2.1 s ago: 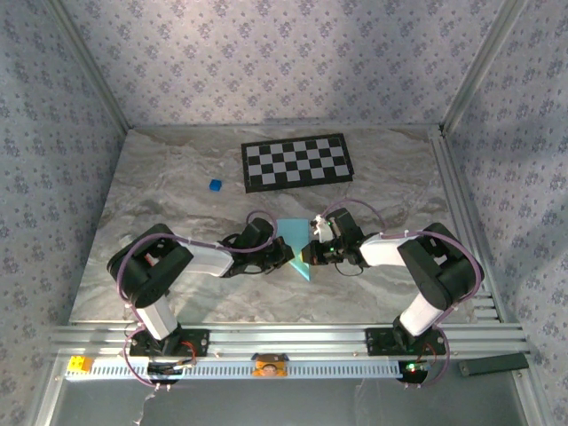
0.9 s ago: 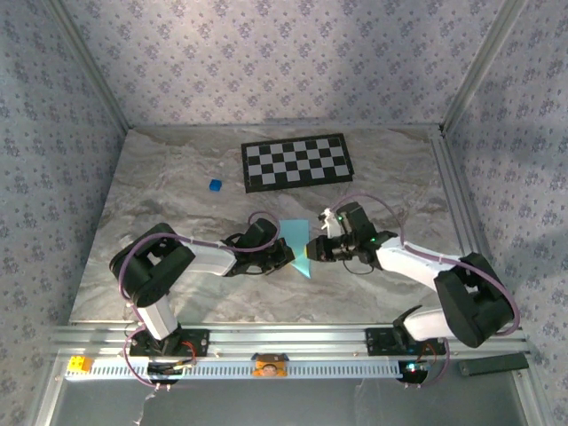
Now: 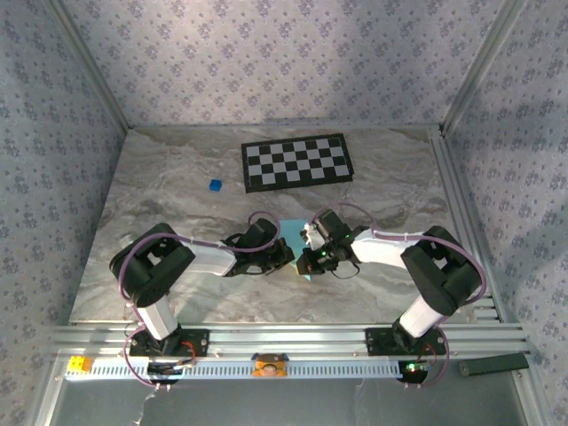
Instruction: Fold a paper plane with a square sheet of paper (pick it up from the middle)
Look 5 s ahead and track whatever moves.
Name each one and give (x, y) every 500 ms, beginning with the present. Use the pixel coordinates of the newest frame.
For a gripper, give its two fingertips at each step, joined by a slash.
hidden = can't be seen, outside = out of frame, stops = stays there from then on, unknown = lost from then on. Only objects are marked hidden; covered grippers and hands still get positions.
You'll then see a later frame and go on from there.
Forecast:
robot's left gripper: (293, 258)/(293, 258) (293, 258)/(293, 258) (293, 258)/(293, 258) (293, 258)/(293, 258) (293, 258)/(293, 258) (293, 258)/(293, 258) (299, 254)/(299, 254) (293, 259)/(293, 259) (283, 252)/(283, 252) (274, 249)/(274, 249) (269, 244)/(271, 243)
robot's right gripper: (298, 272)/(298, 272) (300, 276)/(300, 276) (304, 279)/(305, 279) (305, 262)/(305, 262) (297, 270)/(297, 270) (301, 271)/(302, 271) stops

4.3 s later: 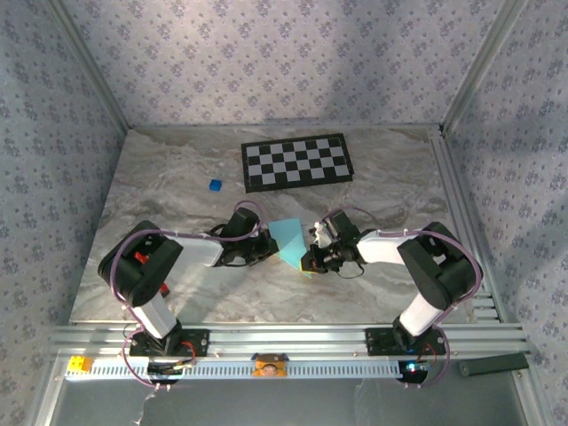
robot's left gripper: (277, 250)/(277, 250) (266, 247)/(267, 246) (283, 247)/(284, 246) (281, 252)/(281, 252) (282, 252)/(282, 252) (282, 252)/(282, 252) (283, 252)/(283, 252) (285, 248)/(285, 248) (283, 247)/(284, 247) (287, 242)/(288, 241) (282, 247)/(283, 247)
robot's right gripper: (301, 270)/(301, 270) (301, 270)/(301, 270) (301, 270)/(301, 270) (302, 270)/(302, 270) (289, 264)/(289, 264) (299, 268)/(299, 268) (312, 276)/(312, 276) (312, 268)/(312, 268) (305, 267)/(305, 267) stops

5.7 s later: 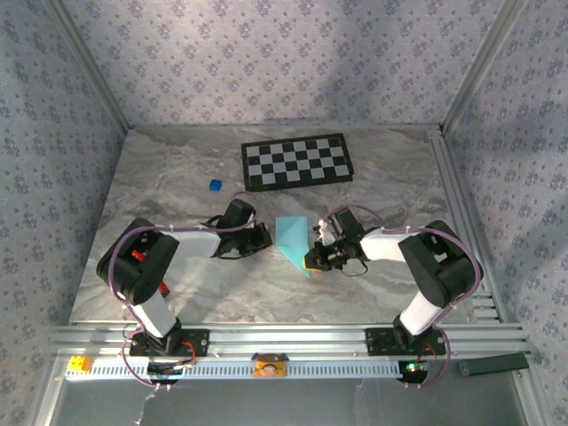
robot's left gripper: (271, 243)/(271, 243) (271, 236)/(274, 235) (268, 246)/(280, 240) (258, 241)/(274, 234) (259, 242)/(271, 236) (263, 243)/(274, 236) (269, 241)/(280, 234) (278, 237)/(286, 231) (282, 235)/(288, 230) (285, 232)/(287, 230) (289, 234)/(289, 234)
robot's right gripper: (304, 267)/(305, 267) (312, 257)/(313, 257) (316, 250)/(322, 252) (309, 251)/(314, 252) (308, 251)/(309, 251) (307, 247)/(308, 247) (310, 244)/(310, 245) (311, 245)/(311, 245) (312, 244)/(312, 244) (313, 245)/(313, 245) (320, 249)/(330, 251)

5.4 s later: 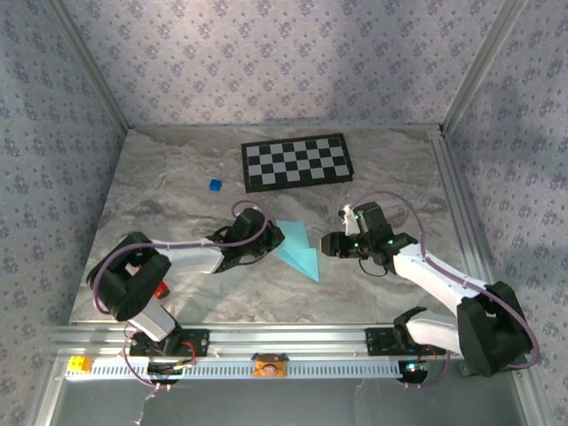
robot's left gripper: (282, 236)/(283, 236) (280, 235)/(281, 235) (283, 235)/(285, 234) (286, 234)/(287, 234) (286, 234)/(286, 234) (285, 233)/(286, 233) (285, 233)/(285, 233) (284, 233)/(285, 232) (274, 233)/(283, 225) (267, 241)/(278, 232) (271, 237)/(276, 233)
robot's right gripper: (322, 245)/(332, 245) (314, 255)/(326, 250) (312, 265)/(323, 257) (307, 274)/(318, 263) (303, 269)/(311, 259) (304, 266)/(311, 260) (305, 265)/(309, 261) (306, 263)/(308, 262) (305, 263)/(306, 262) stops

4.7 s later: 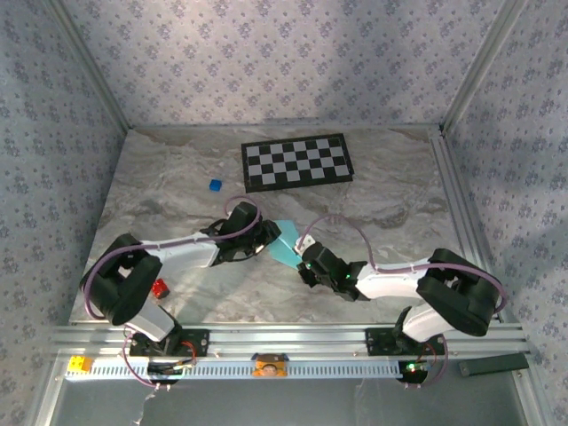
robot's left gripper: (268, 241)/(277, 233) (273, 235)/(274, 234) (274, 234)/(274, 233) (273, 235)/(275, 233) (264, 234)/(273, 226) (261, 235)/(266, 230) (272, 239)/(275, 236) (283, 244)/(284, 244) (279, 249)/(281, 247) (265, 236)/(279, 224) (270, 238)/(281, 228)

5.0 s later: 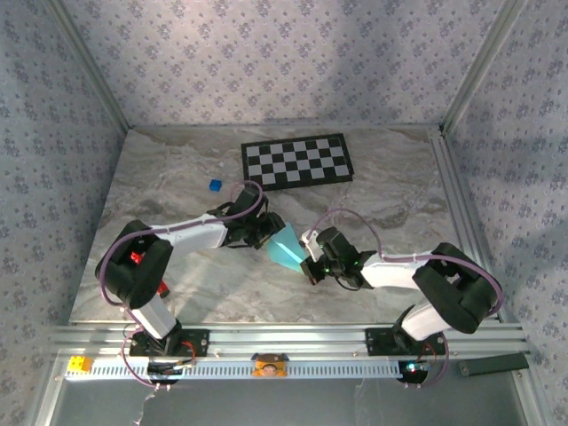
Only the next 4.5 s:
robot's left gripper: (270, 238)/(281, 228) (274, 236)/(274, 236) (274, 236)/(274, 236) (275, 236)/(275, 236) (274, 236)/(274, 236) (274, 236)/(274, 236) (274, 236)/(274, 236) (274, 236)/(274, 236) (267, 232)/(274, 226) (264, 229)/(269, 225)

